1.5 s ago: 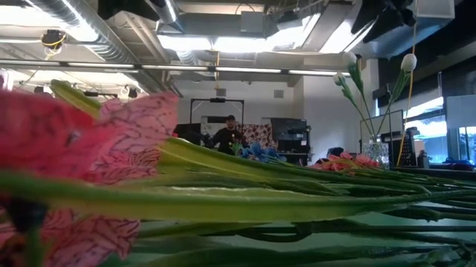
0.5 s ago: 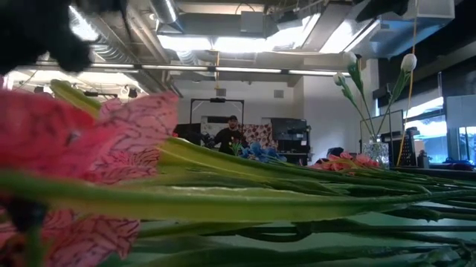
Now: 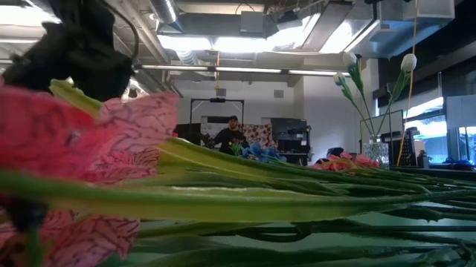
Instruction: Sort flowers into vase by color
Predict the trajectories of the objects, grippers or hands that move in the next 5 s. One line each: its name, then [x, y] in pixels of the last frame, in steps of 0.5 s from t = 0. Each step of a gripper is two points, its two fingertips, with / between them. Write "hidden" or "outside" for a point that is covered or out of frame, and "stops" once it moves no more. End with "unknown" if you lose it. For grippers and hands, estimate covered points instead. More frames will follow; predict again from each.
blue flower bunch: hidden hidden hidden hidden [192, 123] [165, 79] [149, 44] [151, 39] [139, 41] [127, 52] [122, 65]
robot's left gripper: outside outside/[5, 177] [117, 150]/[123, 151] [117, 167]/[137, 168] [163, 159]/[166, 159] [167, 55]/[168, 55] [161, 54]/[161, 54] [154, 40]/[155, 39] [142, 52]/[142, 52] [127, 55]/[127, 55] [123, 59]/[124, 58]
robot's right gripper: outside/[362, 4] outside/[356, 7] outside/[356, 8] outside/[354, 6] outside/[352, 3] outside outside outside outside outside outside

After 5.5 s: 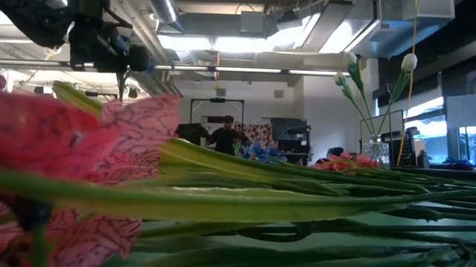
blue flower bunch: [122, 74] [120, 85] [122, 93] [120, 94] [118, 95] [116, 95] [116, 94] stops
robot's left gripper: [123, 69]/[124, 69] [118, 80]/[123, 80] [116, 91]/[122, 91] [110, 95]/[120, 95] [109, 93]/[120, 91] [104, 101]/[116, 99] [100, 101]/[111, 100] [95, 96]/[107, 95] [93, 98]/[105, 96] [84, 95]/[96, 93] [88, 79]/[99, 74]
robot's right gripper: outside outside outside outside outside outside/[304, 1] outside/[305, 2] outside/[305, 3] outside/[305, 4] outside/[307, 8] outside/[307, 9]

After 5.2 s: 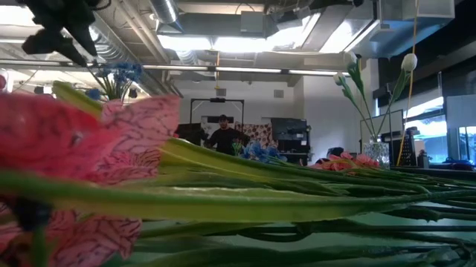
blue flower bunch: hidden hidden hidden hidden hidden hidden hidden [86, 43] [148, 35] [180, 41] [165, 61]
robot's left gripper: [88, 66]/[97, 57] [95, 39]/[96, 25] [106, 4]/outside outside outside outside outside outside [162, 34]/[163, 34] [191, 54]/[191, 54] [168, 71]/[169, 72]
robot's right gripper: outside/[307, 9] outside/[306, 6] outside/[303, 4] outside outside outside outside outside outside outside outside

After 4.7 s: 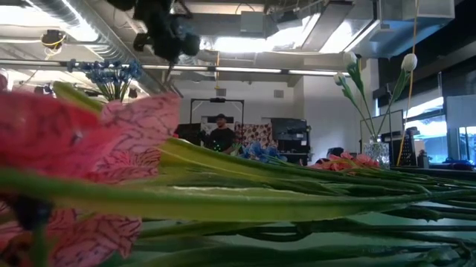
blue flower bunch: [112, 89] [112, 89] [112, 89] [112, 89] [103, 90] [100, 90] stops
blue flower bunch: [175, 48] [159, 70] [146, 67] [138, 79] [135, 88] [135, 89] [135, 91] stops
robot's left gripper: [176, 61]/[177, 61] [159, 80]/[160, 80] [147, 75]/[148, 75] [141, 86]/[142, 86] [139, 93]/[140, 93] [140, 96]/[143, 96] [140, 94]/[144, 93] [140, 102]/[143, 102] [143, 105]/[144, 105] [142, 110]/[148, 109] [144, 106]/[149, 106]
robot's right gripper: outside outside outside/[284, 9] outside/[285, 11] [278, 1]/[285, 12] [278, 2]/[286, 13] [278, 2]/[285, 13] [279, 6]/[287, 15] [280, 10]/[287, 19] stops

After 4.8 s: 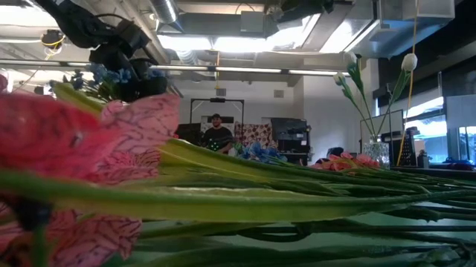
robot's left gripper: [144, 106]/[150, 106] [143, 105]/[149, 105] [140, 109]/[148, 109] [149, 120]/[158, 120] [144, 116]/[153, 115] [136, 114]/[146, 113] [129, 106]/[139, 107] [129, 97]/[139, 97] [130, 79]/[140, 79] [138, 61]/[147, 60] [166, 9]/outside
robot's right gripper: [280, 11]/[287, 19] [280, 11]/[287, 19] [280, 11]/[287, 19] [280, 10]/[287, 19] [280, 10]/[287, 19] [282, 13]/[288, 21] [283, 15]/[289, 23] [285, 18]/[292, 26] [286, 19]/[292, 26] [286, 19]/[292, 27] [285, 14]/[291, 26]

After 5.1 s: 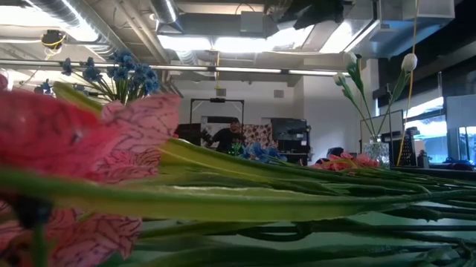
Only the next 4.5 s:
blue flower bunch: [274, 158] [274, 158] [274, 158] [270, 157] [233, 86] [199, 15] [188, 17] [191, 27] [202, 14] [217, 3]
robot's left gripper: outside outside outside [83, 20]/outside [97, 57]/[104, 41] [111, 46]/[115, 30] [126, 42]/[133, 29] [139, 59]/[148, 51] [131, 72]/[141, 66] [125, 100]/[137, 96]
robot's right gripper: [286, 15]/[292, 29] [292, 55]/[300, 70] [272, 154]/[290, 155] [271, 183]/[281, 181] [216, 107]/[217, 108] outside [182, 4]/[182, 4] [183, 22]/[184, 22] outside outside

